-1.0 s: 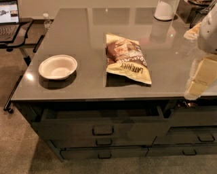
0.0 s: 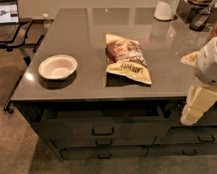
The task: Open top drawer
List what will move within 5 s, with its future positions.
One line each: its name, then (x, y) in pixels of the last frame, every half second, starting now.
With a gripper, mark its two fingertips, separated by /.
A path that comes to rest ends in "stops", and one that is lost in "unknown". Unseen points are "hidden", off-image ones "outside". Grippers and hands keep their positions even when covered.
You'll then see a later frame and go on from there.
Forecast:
white robot gripper with yellow fingers: (182, 60)/(185, 122) (179, 73)/(183, 135) (176, 80)/(181, 140) (173, 88)/(174, 150) (165, 99)/(164, 158) (156, 110)/(152, 165) (153, 111)/(148, 164) (150, 110)/(143, 161) (150, 110)/(140, 160) (147, 112)/(138, 159) (144, 112)/(135, 158)

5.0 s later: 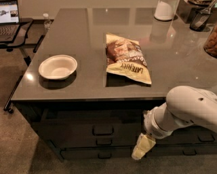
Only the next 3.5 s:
dark gray top drawer: (101, 121) (101, 121) (101, 121) (101, 122) (101, 123) (102, 129) (102, 134) (102, 136)
white robot gripper with yellow fingers: (144, 112)/(135, 158) (141, 112)/(132, 155) (139, 112)/(131, 154) (138, 114)/(131, 155) (138, 116)/(131, 159) (140, 123)/(133, 166) (141, 125)/(134, 169) (144, 131)/(139, 173)

